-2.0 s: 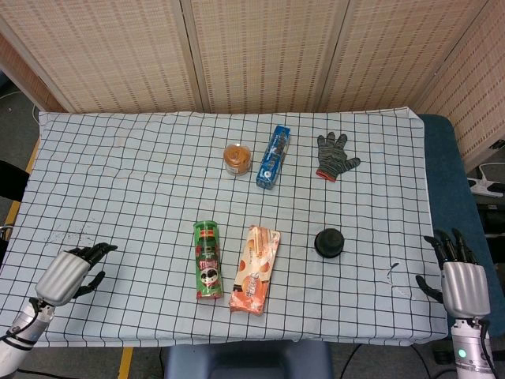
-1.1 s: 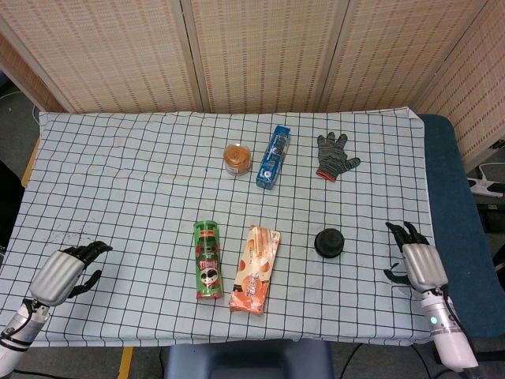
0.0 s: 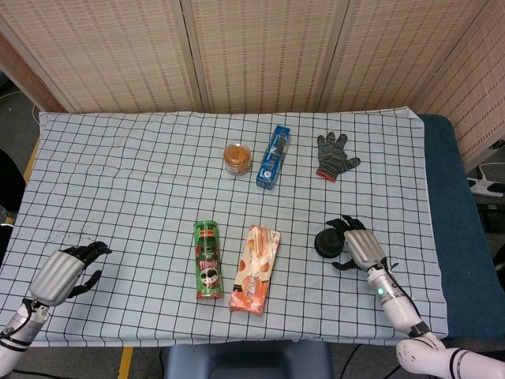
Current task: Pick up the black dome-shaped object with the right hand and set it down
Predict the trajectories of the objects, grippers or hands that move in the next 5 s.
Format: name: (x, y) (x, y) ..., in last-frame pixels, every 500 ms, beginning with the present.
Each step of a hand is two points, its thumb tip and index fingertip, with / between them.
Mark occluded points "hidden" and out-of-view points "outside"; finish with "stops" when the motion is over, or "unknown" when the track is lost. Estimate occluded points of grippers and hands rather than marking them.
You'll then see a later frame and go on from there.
black dome-shaped dice cup cover: (329, 242) (329, 242) (327, 242) (330, 243) (335, 239) (341, 236) (353, 233) (384, 230) (351, 237) (364, 233) (365, 231)
black round base with dice: (328, 244) (328, 244) (327, 243) (329, 244) (334, 239) (340, 236) (352, 233) (385, 231) (350, 237) (362, 233) (362, 231)
right robot hand: (332, 263)/(326, 223) (329, 260)/(324, 221) (327, 258)/(323, 225) (329, 258)/(327, 227) (335, 254)/(334, 223) (341, 252)/(339, 220) (352, 250)/(350, 217) (383, 247)/(384, 213) (350, 257)/(349, 218) (361, 251)/(360, 217) (359, 249)/(361, 214)

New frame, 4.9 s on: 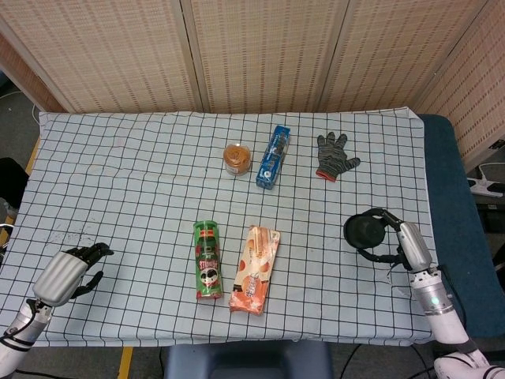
black dome-shaped dice cup cover: (365, 231) (369, 229) (382, 223) (364, 235) (363, 242) (361, 246) stops
black round base with dice: (361, 231) (366, 229) (383, 224) (361, 235) (361, 242) (360, 246) (360, 250) stops
right robot hand: (357, 249)/(360, 215) (363, 247)/(365, 212) (385, 240)/(386, 207) (357, 253)/(357, 218) (362, 259)/(361, 226) (361, 262)/(359, 230) (362, 266)/(359, 235) (364, 267)/(361, 229) (365, 265)/(362, 226) (365, 263)/(362, 231) (365, 262)/(363, 232)

